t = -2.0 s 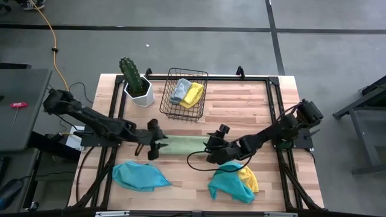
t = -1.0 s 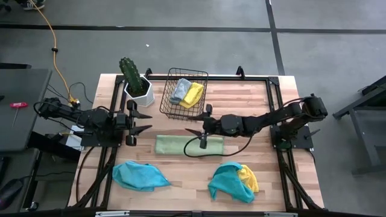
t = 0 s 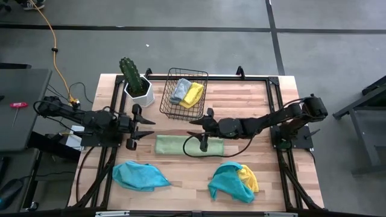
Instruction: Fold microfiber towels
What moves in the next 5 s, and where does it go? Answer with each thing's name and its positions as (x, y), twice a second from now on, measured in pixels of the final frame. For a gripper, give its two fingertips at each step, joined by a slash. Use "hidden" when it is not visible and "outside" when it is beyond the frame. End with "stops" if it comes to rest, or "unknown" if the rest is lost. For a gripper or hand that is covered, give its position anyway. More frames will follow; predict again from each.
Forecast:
light green towel: (189, 145) (189, 145) (189, 145) (189, 145) (189, 145) (189, 145) (189, 145) (189, 145) (187, 145) (194, 143) (206, 141)
robot's left gripper: (156, 125)/(155, 132) (161, 135)/(161, 142) (165, 139)/(165, 146) (163, 137)/(164, 144) (148, 135)/(151, 139) (147, 139)/(149, 141) (150, 142)/(150, 142) (151, 142)/(151, 142) (151, 142)/(151, 142) (151, 142)/(151, 142) (155, 144)/(155, 144)
robot's right gripper: (187, 132)/(189, 123) (191, 142)/(194, 133) (202, 136)/(206, 129) (214, 134)/(220, 129) (214, 134)/(220, 129) (218, 137)/(224, 132) (221, 152)/(227, 147) (218, 150)/(225, 146) (214, 149)/(220, 147) (220, 145)/(221, 145) (241, 143)/(241, 143)

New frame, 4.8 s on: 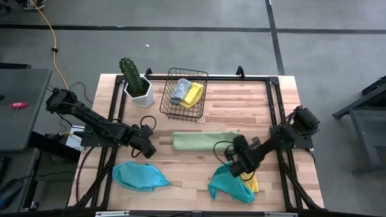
light green towel: (205, 141) (208, 141) (198, 140) (191, 139) (190, 138) (190, 138) (189, 139) (189, 142) (189, 145) (186, 145) (185, 144)
robot's left gripper: (151, 142)/(151, 142) (164, 148)/(164, 148) (168, 147)/(168, 147) (170, 147)/(170, 147) (168, 163)/(168, 163) (161, 131)/(161, 131) (162, 131)/(162, 131) (169, 144)/(169, 144) stops
robot's right gripper: (237, 142)/(237, 142) (237, 144)/(237, 144) (219, 146)/(219, 146) (210, 147)/(210, 147) (211, 147)/(211, 147) (211, 147)/(211, 147) (211, 147)/(211, 147) (210, 147)/(210, 147) (200, 148)/(200, 148) (188, 148)/(188, 148) (184, 145)/(184, 145)

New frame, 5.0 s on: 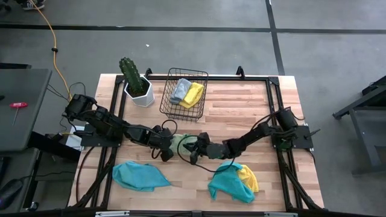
robot's left gripper: (171, 145)/(171, 145) (171, 145)/(171, 145) (168, 144)/(168, 144) (171, 141)/(171, 141) (183, 152)/(183, 152) (178, 147)/(178, 147) (176, 147)/(176, 147) (176, 147)/(176, 147) (176, 147)/(176, 147) (177, 147)/(177, 147) (168, 145)/(168, 145)
robot's right gripper: (184, 145)/(184, 145) (182, 144)/(183, 143) (179, 147)/(182, 139) (189, 153)/(192, 145) (192, 153)/(194, 148) (193, 154)/(195, 149) (208, 151)/(211, 147) (202, 148)/(209, 143) (196, 150)/(203, 146) (192, 147)/(199, 144) (197, 144)/(197, 143)

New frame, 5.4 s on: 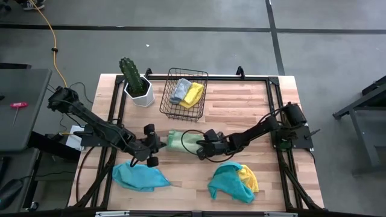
light green towel: (185, 142) (201, 143) (201, 143) (201, 143) (200, 143) (196, 144) (184, 136) (173, 106) (171, 89) (165, 99) (172, 102)
robot's left gripper: (167, 145)/(167, 145) (167, 145)/(167, 145) (167, 145)/(167, 145) (167, 146)/(167, 146) (167, 146)/(167, 146) (168, 143)/(168, 143) (161, 150)/(161, 150) (157, 152)/(157, 152) stops
robot's right gripper: (201, 144)/(201, 144) (217, 143)/(217, 143) (216, 142)/(221, 139) (212, 145)/(220, 141) (211, 146)/(218, 143) (212, 143)/(212, 142) (195, 135)/(195, 135) (182, 91)/(182, 91) (181, 95)/(181, 95) (178, 99)/(178, 99) (197, 102)/(197, 102)

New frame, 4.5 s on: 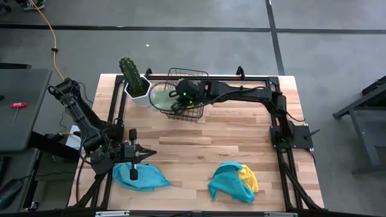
light green towel: (165, 99) (172, 102) (179, 105) (167, 95) (150, 82) (157, 95) (169, 101) (182, 104) (192, 106) (197, 107) (197, 107)
black wire basket: (184, 95) (184, 95) (184, 95) (184, 95) (184, 95) (184, 95) (188, 95) (192, 94) stops
folded yellow towel: (192, 95) (192, 95) (192, 95) (192, 95) (192, 95) (192, 95) (195, 94) (197, 91) stops
robot's right gripper: (178, 99)/(178, 99) (197, 102)/(197, 102) (192, 102)/(192, 102) (176, 99)/(176, 99) (161, 82)/(161, 82) (165, 96)/(165, 96) (182, 99)/(182, 99) (196, 102)/(196, 102) (205, 102)/(205, 102) (205, 104)/(205, 104) (205, 106)/(208, 102)

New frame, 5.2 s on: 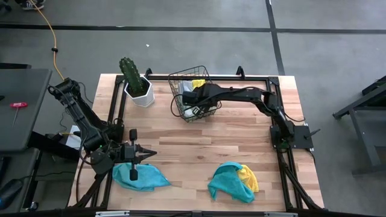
light blue towel: (139, 177) (139, 177) (139, 177) (139, 177) (139, 177) (139, 177) (139, 177) (138, 176) (159, 177) (169, 174) (174, 170)
robot's left gripper: (157, 154)/(157, 154) (155, 157)/(155, 157) (152, 157)/(152, 157) (159, 153)/(159, 153) (170, 157)/(169, 161) (170, 177)/(166, 186) (171, 178)/(166, 186) (168, 182)/(166, 186) (185, 177)/(185, 178) (184, 156)/(184, 156) (162, 151)/(162, 151)
robot's right gripper: (207, 105)/(211, 99) (207, 103)/(211, 97) (224, 118)/(229, 112) (217, 140)/(219, 133) (211, 143)/(211, 135) (210, 141)/(211, 133) stops

